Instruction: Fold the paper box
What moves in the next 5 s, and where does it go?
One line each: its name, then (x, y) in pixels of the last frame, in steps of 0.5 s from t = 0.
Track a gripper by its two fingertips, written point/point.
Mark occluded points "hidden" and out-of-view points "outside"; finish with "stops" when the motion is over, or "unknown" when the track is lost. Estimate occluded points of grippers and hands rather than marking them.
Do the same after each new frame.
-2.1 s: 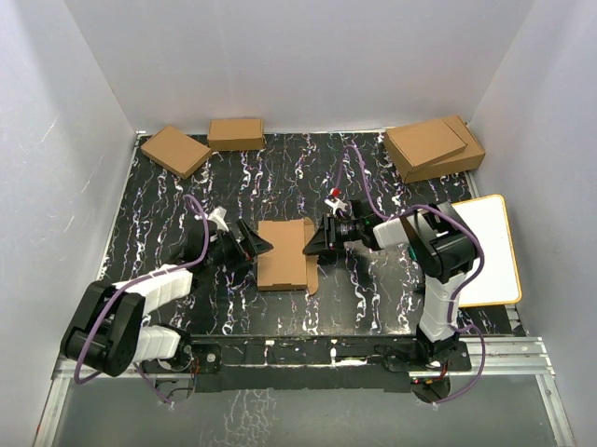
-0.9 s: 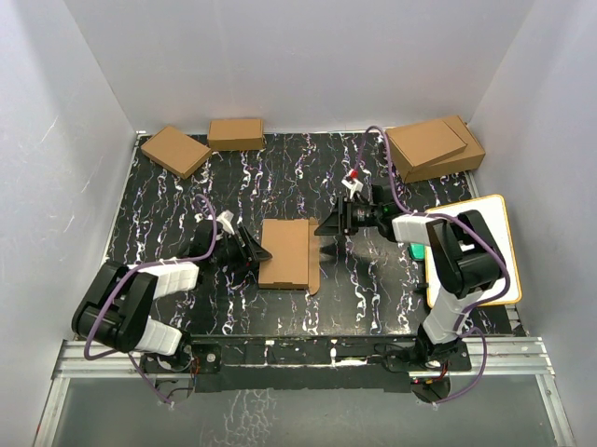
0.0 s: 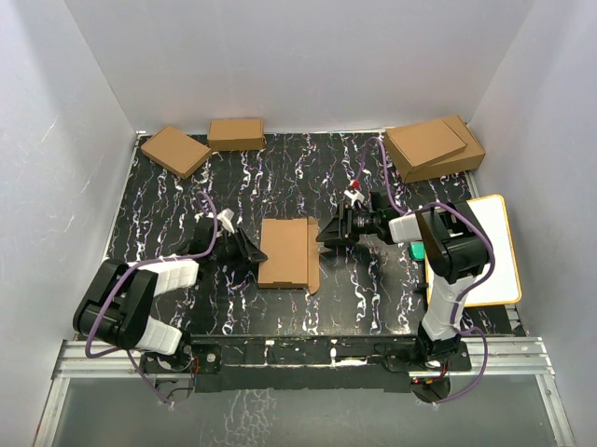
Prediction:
brown cardboard box: (288, 254) (285, 252) (285, 252) (285, 252) (285, 252) (283, 251) (282, 250) (279, 248) (277, 250) stops
robot's left gripper: (259, 260)/(264, 256) (256, 259)/(262, 256) (249, 257)/(262, 250) (241, 245)/(261, 235) (244, 247)/(262, 236) (245, 247)/(263, 236) (245, 249)/(263, 238) (245, 254)/(263, 243) (242, 257)/(262, 248) (241, 261)/(260, 252) (241, 262)/(260, 253)
robot's right gripper: (317, 238)/(324, 242) (316, 239)/(323, 243) (329, 251)/(328, 231) (328, 286)/(321, 269) (318, 297)/(309, 281) (313, 289)/(309, 280) (312, 286)/(311, 283) (308, 278)/(307, 276) (305, 281)/(305, 279) stops

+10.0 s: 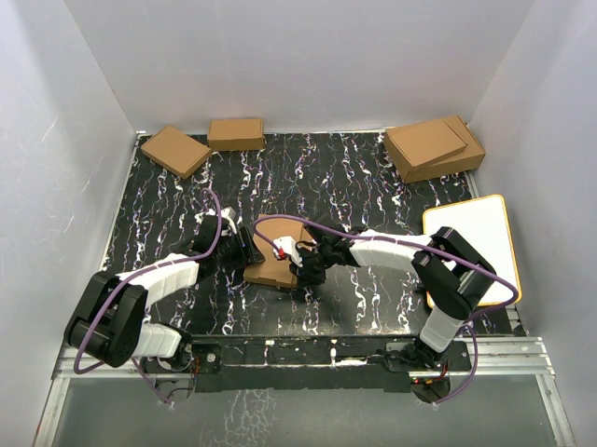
brown cardboard box: (276, 251) (276, 251) (276, 251) (276, 251) (277, 251) (277, 251) (278, 251) (279, 250) (280, 250) (282, 249) (287, 245)
robot's left gripper: (249, 263)/(264, 258) (250, 263)/(264, 258) (250, 262)/(264, 257) (250, 262)/(264, 257) (251, 261)/(265, 256) (251, 261)/(265, 256) (249, 263)/(268, 257) (249, 251)/(264, 247) (247, 278)/(256, 275) (249, 288)/(258, 284) (251, 276)/(262, 273)
robot's right gripper: (297, 287)/(297, 285) (297, 287)/(297, 286) (295, 289)/(295, 287) (294, 288)/(294, 286) (291, 286)/(292, 285) (292, 286)/(292, 282) (294, 279)/(295, 270) (314, 239)/(317, 232) (306, 215)/(309, 211) (294, 217)/(298, 213) (300, 220)/(304, 216)

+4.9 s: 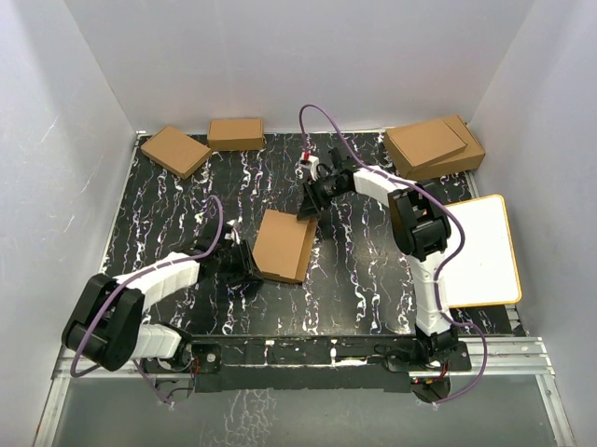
brown cardboard box: (285, 246) (292, 243) (290, 246) (285, 252) (286, 253) (288, 253) (289, 253) (296, 248) stops
robot's left gripper: (252, 279)/(261, 275) (245, 263)/(258, 259) (242, 236)/(256, 232) (243, 219)/(261, 216) (239, 222)/(256, 219) (251, 259)/(259, 255) (261, 261)/(270, 256) (269, 250)/(278, 246) (268, 237)/(279, 235) (290, 264)/(300, 278) (291, 277)/(298, 295)
robot's right gripper: (296, 219)/(300, 215) (315, 229)/(320, 224) (322, 259)/(325, 255) (312, 281)/(312, 274) (321, 252)/(320, 239) (323, 238)/(326, 234) (327, 240)/(328, 239) (329, 251)/(330, 249) (338, 238)/(340, 234) (338, 265)/(335, 248) (342, 273)/(337, 252)

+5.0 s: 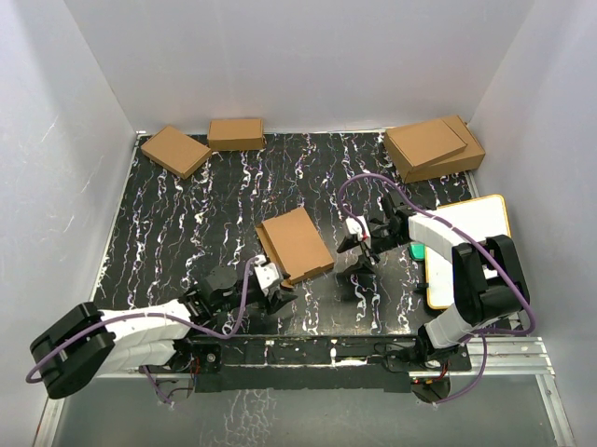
robot's right gripper: (342, 273)/(337, 252) (340, 272)/(334, 253) (340, 272)/(334, 253) (338, 272)/(334, 254) (327, 257)/(329, 245) (323, 253)/(327, 246) (322, 254)/(327, 248) (323, 253)/(327, 247) (323, 254)/(327, 248) (321, 248)/(326, 243) (321, 247)/(327, 243)

